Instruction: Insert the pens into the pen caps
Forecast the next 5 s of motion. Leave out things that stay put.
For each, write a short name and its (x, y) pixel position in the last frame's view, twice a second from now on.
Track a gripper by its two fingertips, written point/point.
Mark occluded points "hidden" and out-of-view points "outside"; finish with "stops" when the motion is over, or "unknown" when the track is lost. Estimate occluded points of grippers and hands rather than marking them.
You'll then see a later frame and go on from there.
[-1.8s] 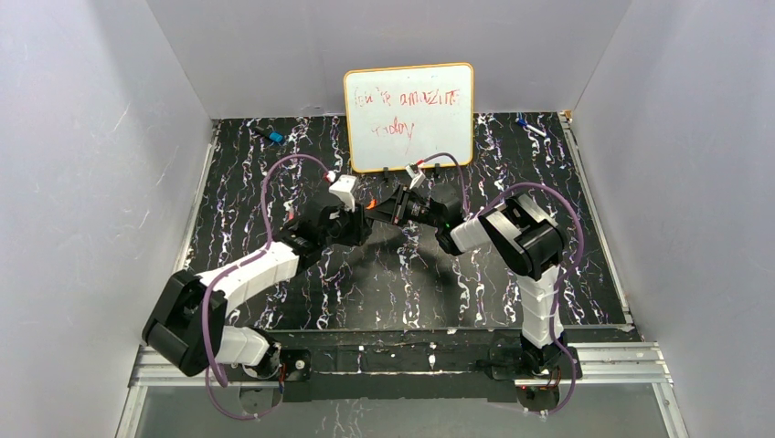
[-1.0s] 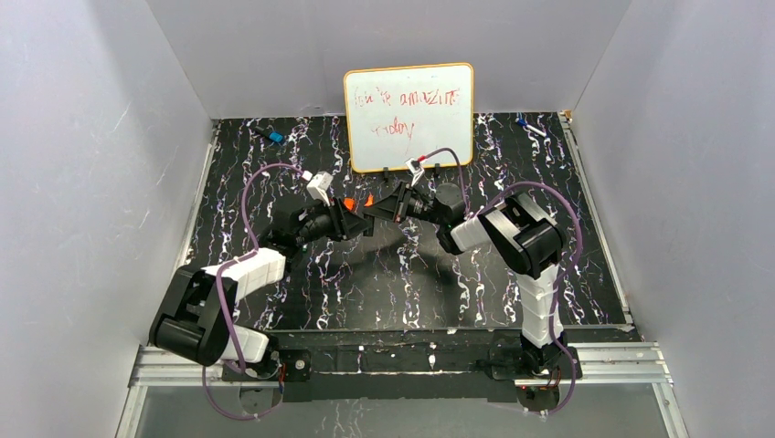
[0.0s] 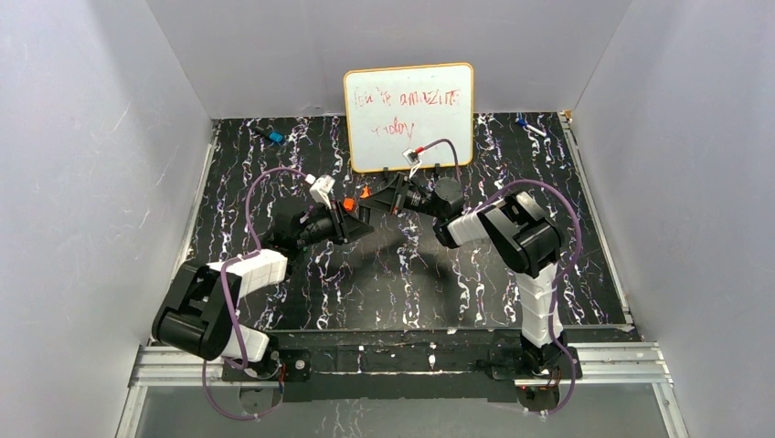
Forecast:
black highlighter with orange tip: (364, 208) (364, 208) (361, 207) (349, 203) (320, 201) (298, 200) stops
orange pen cap: (349, 205) (349, 205) (349, 205) (349, 205) (349, 205) (349, 205) (349, 205) (354, 206) (376, 209) (407, 198) (417, 200)
robot's left gripper: (371, 227)/(374, 228) (370, 227)/(375, 227) (368, 225)/(370, 225) (338, 213)/(341, 213) (305, 213)/(308, 213) stops
robot's right gripper: (359, 201)/(359, 201) (358, 202)/(358, 202) (354, 202)/(357, 201) (368, 172)/(383, 177) (347, 170)/(367, 167) (347, 185)/(364, 180) (338, 203)/(355, 196) (343, 204)/(356, 199) (347, 205)/(358, 199) (399, 198)/(412, 199) (417, 191)/(427, 199)

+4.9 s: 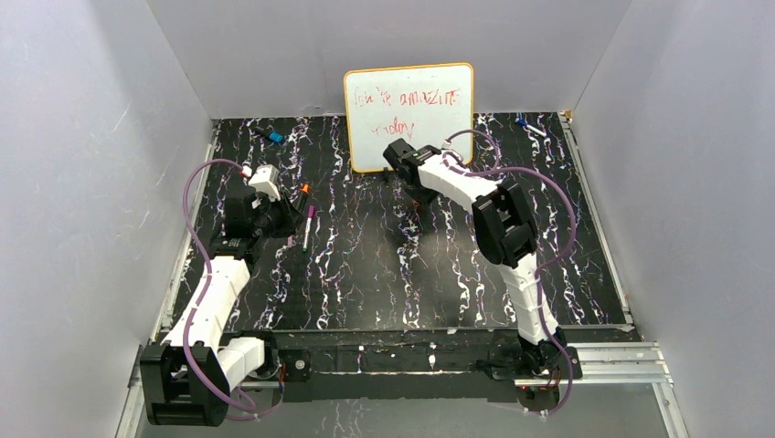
black highlighter with orange tip: (300, 201) (305, 200) (308, 199) (310, 198) (310, 199) (311, 200) (311, 200) (312, 199) (312, 198) (318, 195) (325, 197)
orange pen cap: (417, 200) (419, 203) (420, 206) (420, 206) (420, 206) (420, 206) hidden hidden hidden (375, 171) (357, 170)
robot's left gripper: (302, 217)/(305, 217) (307, 215)/(310, 215) (308, 215)/(311, 215) (310, 213)/(313, 213) (311, 214)/(314, 214) (312, 215)/(314, 214) (312, 215)/(314, 215) (312, 215)/(315, 215) (312, 213)/(315, 213) (318, 209)/(321, 210) (326, 211)/(328, 212)
robot's right gripper: (419, 195)/(428, 203) (416, 196)/(430, 211) (412, 193)/(441, 202) (412, 180)/(422, 165) (414, 200)/(421, 184) (415, 205)/(421, 190) (414, 211)/(420, 195) (416, 206)/(418, 200) (407, 188)/(413, 185) (371, 164)/(375, 166) (347, 160)/(351, 163)

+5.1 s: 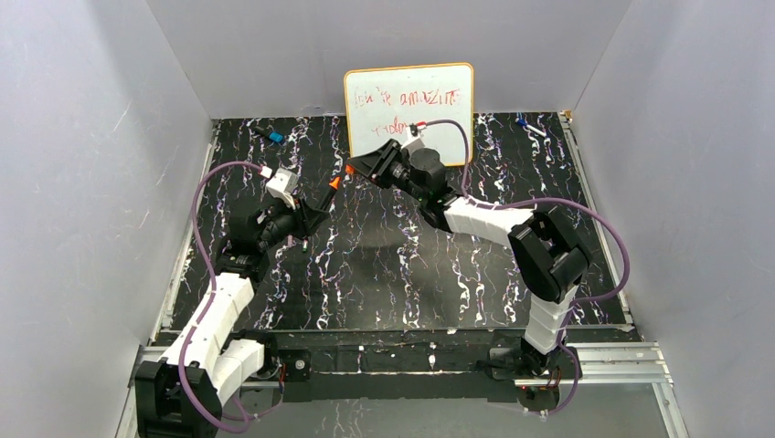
orange pen cap: (351, 169) (341, 172) (337, 178) (335, 179) (332, 178) (329, 179) (328, 179) (326, 179) (325, 180) (326, 173) (331, 162)
robot's right gripper: (349, 161)/(352, 164) (339, 163)/(344, 166) (338, 170)/(343, 174) (336, 171)/(341, 175) (332, 170)/(337, 174) (328, 170)/(333, 174) (327, 172)/(332, 175) (327, 172)/(332, 176) (324, 174)/(329, 177) (324, 175)/(329, 179) (311, 192)/(328, 198)

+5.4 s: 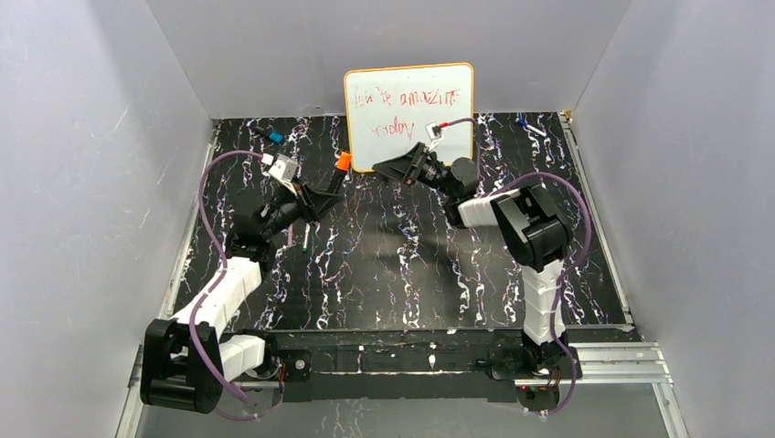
robot's left gripper: (340, 194)/(342, 195) (349, 201)/(350, 202) (349, 201)/(351, 202) (350, 202)/(352, 204) (350, 203)/(352, 204) (350, 193)/(351, 195) (349, 187)/(350, 188) (343, 185)/(345, 186) (338, 180)/(339, 181) (336, 176)/(338, 178) (336, 174)/(337, 175)
robot's right gripper: (373, 166)/(376, 166) (359, 167)/(359, 157) (352, 165)/(350, 152) (348, 155)/(348, 155) (347, 156)/(347, 156) (347, 148)/(347, 148) (347, 141)/(347, 141) (344, 142)/(344, 142) (341, 142)/(341, 142) stops

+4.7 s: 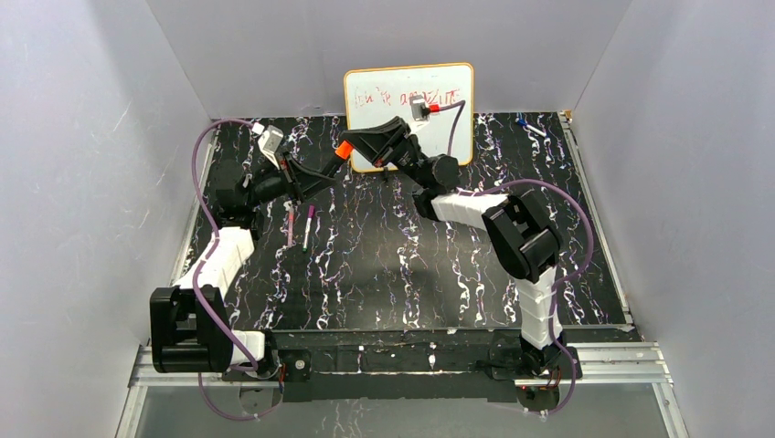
black highlighter with orange tip: (331, 168) (329, 169) (328, 178) (327, 180) (327, 180) (327, 178) (328, 174) (327, 174) (326, 178) (329, 191) (342, 219)
orange pen cap: (344, 150) (342, 152) (341, 162) (341, 165) (340, 165) (340, 162) (340, 158) (342, 162) (345, 172) (349, 189) (354, 217)
robot's left gripper: (336, 176)/(338, 177) (336, 174)/(337, 175) (336, 184)/(337, 185) (336, 191)/(337, 192) (335, 184)/(337, 185) (335, 182)/(337, 183) (335, 175)/(336, 176) (334, 172)/(335, 173) (333, 171)/(335, 172) (331, 180)/(333, 181) (349, 206)/(352, 207)
robot's right gripper: (339, 139)/(339, 139) (337, 141)/(337, 141) (337, 149)/(337, 149) (334, 157)/(334, 157) (335, 152)/(335, 152) (334, 150)/(334, 150) (335, 145)/(335, 145) (334, 143)/(334, 143) (334, 142)/(334, 142) (354, 184)/(357, 182) (392, 173)/(395, 171)

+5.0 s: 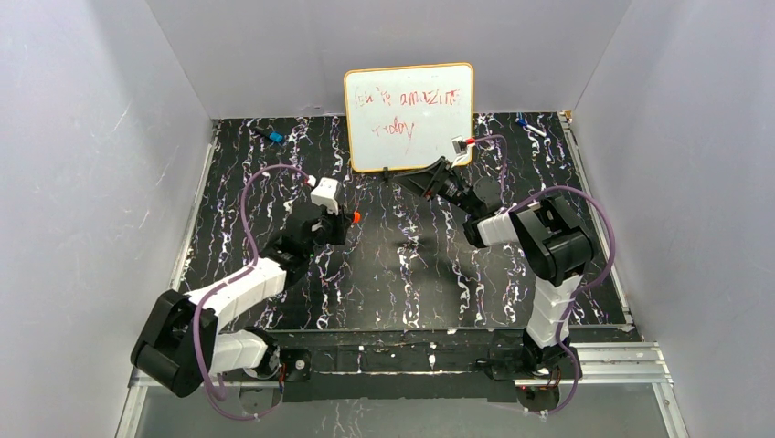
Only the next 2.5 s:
black highlighter with orange tip: (343, 219) (332, 221) hidden hidden (328, 247) (328, 247)
orange pen cap: (355, 218) (338, 213) hidden hidden (329, 230) (329, 230)
robot's left gripper: (345, 218)/(348, 219) (329, 222)/(332, 222) (327, 226)/(331, 226) (322, 237)/(338, 236) (306, 171)/(336, 169) (299, 151)/(328, 152)
robot's right gripper: (394, 176)/(398, 174) (398, 178)/(402, 176) (400, 178)/(403, 176) (400, 178)/(404, 175) (407, 157)/(419, 155) (423, 144)/(450, 144)

